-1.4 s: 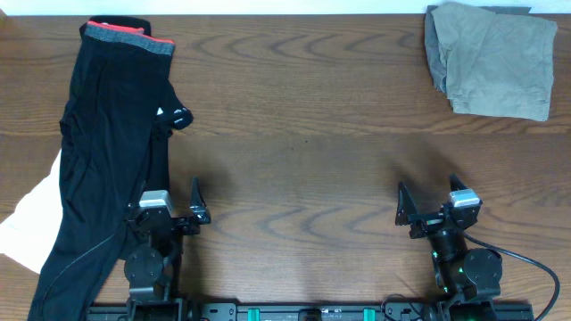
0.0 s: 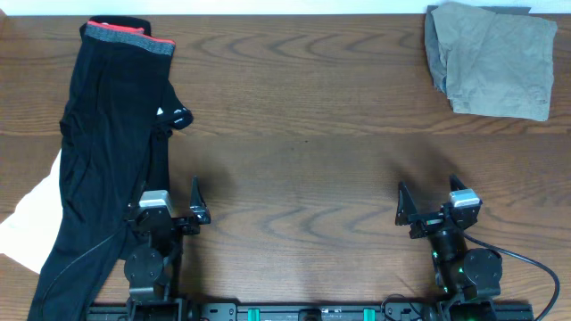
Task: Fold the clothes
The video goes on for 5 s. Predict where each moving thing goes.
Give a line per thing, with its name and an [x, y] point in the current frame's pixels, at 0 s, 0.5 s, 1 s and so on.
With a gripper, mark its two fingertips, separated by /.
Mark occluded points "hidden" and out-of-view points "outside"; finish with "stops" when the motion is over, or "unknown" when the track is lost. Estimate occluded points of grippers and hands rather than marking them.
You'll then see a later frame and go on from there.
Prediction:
robot's left gripper: [149, 182]/[196, 179] [149, 182]/[196, 179] [149, 182]/[196, 179] [149, 182]/[196, 179] [152, 186]/[196, 179] [145, 165]/[191, 154] [142, 118]/[190, 106] [138, 62]/[185, 49] [143, 43]/[176, 37] [158, 65]/[188, 63] [143, 71]/[171, 67]
robot's right gripper: [401, 183]/[448, 176] [401, 183]/[448, 176] [401, 183]/[448, 176] [402, 181]/[449, 174] [402, 181]/[449, 174] [401, 149]/[449, 143] [383, 94]/[429, 85] [375, 72]/[419, 60] [374, 82]/[417, 71] [372, 90]/[414, 81] [371, 90]/[412, 80]

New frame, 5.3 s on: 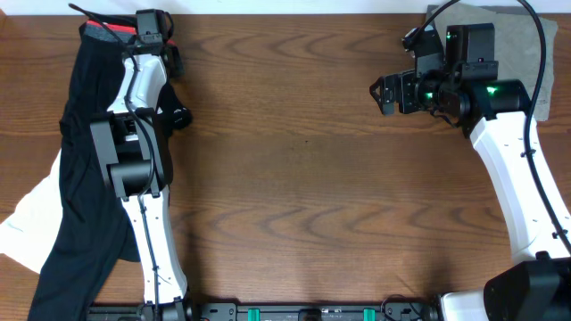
black leggings with red waistband: [105, 153] [105, 153] [113, 149] [139, 130] [158, 110] [167, 110] [165, 125] [160, 134] [163, 134] [165, 133] [178, 129]
robot's left gripper: [151, 67]/[164, 65] [153, 59]/[154, 59] [137, 8]/[138, 8] outside outside outside outside [169, 6]/[171, 6] [170, 7]/[171, 7] [173, 8]/[175, 8] [180, 3]/[181, 3]
robot's right gripper: [371, 89]/[412, 79] [371, 81]/[412, 71] [369, 81]/[410, 71] [349, 95]/[385, 74] [283, 116]/[306, 80] [235, 122]/[252, 80] [235, 109]/[255, 68] [239, 107]/[258, 67] [242, 115]/[256, 76] [225, 117]/[235, 87] [251, 91]/[251, 91]

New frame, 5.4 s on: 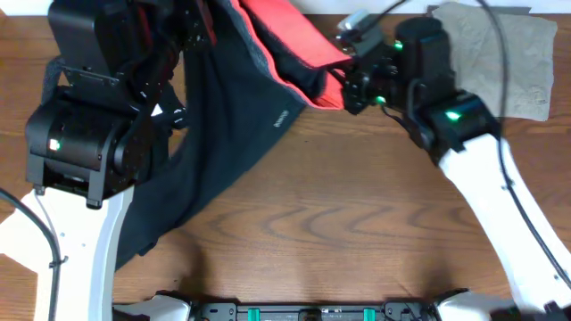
black leggings with red waistband: [227, 116] [245, 109] [288, 129] [330, 150] [349, 156] [354, 151] stops
robot's left gripper: outside outside outside outside [166, 19]/[167, 19] [228, 48]/[229, 48] [233, 57]/[234, 57] [205, 67]/[206, 67] [202, 69]/[203, 69] stops
robot's right gripper: [332, 67]/[332, 67] [384, 61]/[384, 61] [391, 57]/[391, 57] [362, 60]/[362, 60] [354, 37]/[354, 37] [384, 39]/[384, 39] [415, 41]/[442, 40] [407, 95]/[444, 98] [398, 143]/[420, 150] [390, 153]/[404, 160] [387, 143]/[387, 143]

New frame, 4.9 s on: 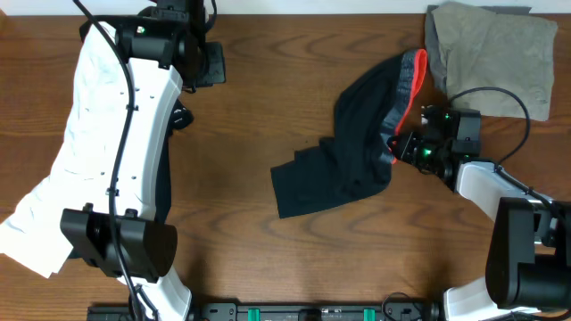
black leggings with red waistband: [355, 147] [351, 145] [348, 136] [346, 132] [346, 134] [346, 134] [346, 134] [346, 134] [346, 134] [318, 123] [305, 119]
robot's left gripper: [204, 72]/[205, 72] [203, 68]/[204, 68] [174, 58]/[175, 58] [217, 104]/[218, 104] [272, 130]/[273, 130] [292, 145]/[300, 147] [288, 149]/[303, 149] [289, 150]/[299, 150] [296, 152]/[296, 152] [265, 110]/[266, 110] [197, 65]/[198, 65]
robot's right gripper: [389, 141]/[392, 143] [388, 95]/[388, 95] [368, 21]/[368, 21] [346, 3]/[369, 2] [350, 37]/[382, 36] [351, 50]/[383, 48] [352, 52]/[385, 50] [353, 53]/[387, 50] [357, 52]/[390, 50] [364, 53]/[397, 52] [365, 53]/[400, 52]

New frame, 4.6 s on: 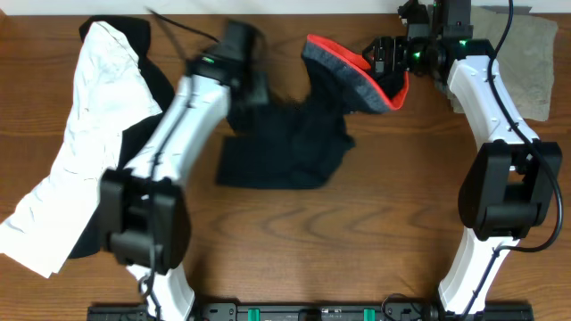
black leggings with red waistband: [312, 120] [303, 119] [294, 119] [288, 120] [286, 120] [299, 119] [312, 119] [322, 121] [330, 123] stops
robot's left gripper: [247, 88]/[248, 88] [190, 62]/[191, 62] [157, 101]/[158, 101] [119, 90]/[120, 89] [120, 86]/[121, 85] [120, 90]/[121, 89] [122, 95]/[123, 94] [127, 97]/[128, 96] [134, 97]/[155, 89] [132, 125]/[158, 120] [141, 130]/[164, 127]
robot's right gripper: [364, 53]/[397, 52] [367, 53]/[401, 52] [375, 46]/[396, 42] [382, 70]/[405, 67] [397, 81]/[397, 81] [468, 55]/[468, 55] [480, 84]/[481, 84] [484, 85]/[486, 85] [477, 79]/[485, 81] [464, 70]/[477, 73] [463, 67]/[478, 71]

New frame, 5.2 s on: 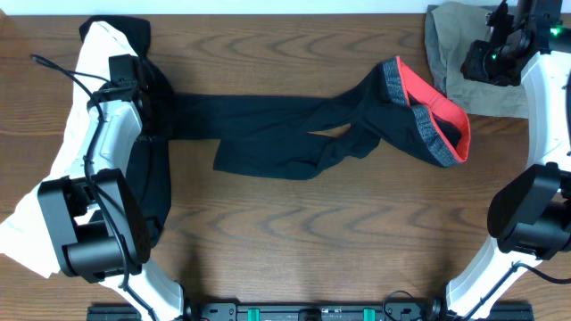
robot's left gripper: [140, 135]/[160, 128] [143, 145]/[158, 131] [150, 142]/[156, 136] [149, 134]/[149, 133] [129, 126]/[130, 126] [145, 71]/[146, 70] [167, 84]/[168, 83] [148, 120]/[149, 119] [132, 100]/[132, 99] [136, 89]/[136, 88] [121, 51]/[121, 50]
robot's right gripper: [463, 67]/[478, 71] [462, 68]/[478, 71] [461, 67]/[477, 71] [460, 67]/[477, 71] [456, 71]/[472, 75] [454, 70]/[470, 74] [449, 83]/[462, 85] [438, 79]/[447, 81] [422, 78]/[432, 79] [419, 75]/[429, 76] [410, 73]/[420, 74]

